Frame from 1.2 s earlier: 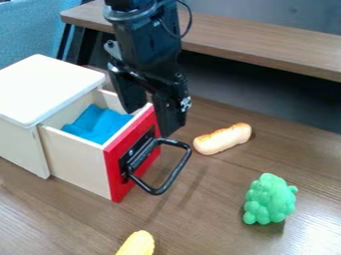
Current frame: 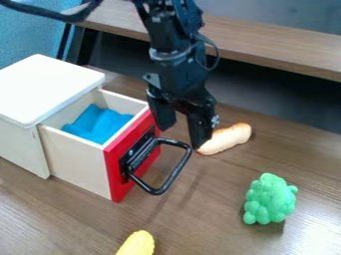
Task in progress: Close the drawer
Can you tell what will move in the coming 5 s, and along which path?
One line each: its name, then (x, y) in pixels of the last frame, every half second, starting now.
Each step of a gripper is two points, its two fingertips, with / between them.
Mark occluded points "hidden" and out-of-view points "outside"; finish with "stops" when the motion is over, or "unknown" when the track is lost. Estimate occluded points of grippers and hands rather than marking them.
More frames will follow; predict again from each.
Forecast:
red-fronted wooden drawer: (109, 145) (109, 145) (109, 145) (109, 145) (103, 143) (90, 138) (84, 136) (78, 134) (70, 131) (63, 129) (61, 128)
blue cloth: (97, 126) (97, 126) (97, 126) (96, 125) (89, 123) (73, 118) (66, 115) (57, 112) (50, 110) hidden hidden
black robot gripper: (166, 128)/(199, 146) (161, 135)/(195, 152) (156, 141)/(190, 158) (150, 145)/(184, 161) (136, 146)/(169, 161) (116, 147)/(148, 161) (108, 144)/(139, 158) (97, 140)/(127, 155) (83, 134)/(114, 149) (70, 124)/(104, 141) (64, 119)/(100, 137)

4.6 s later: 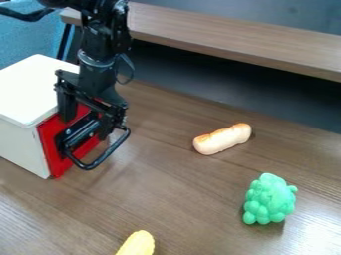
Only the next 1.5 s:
black robot gripper: (67, 121)/(102, 139) (64, 119)/(100, 136) (80, 123)/(113, 140) (124, 122)/(156, 140)

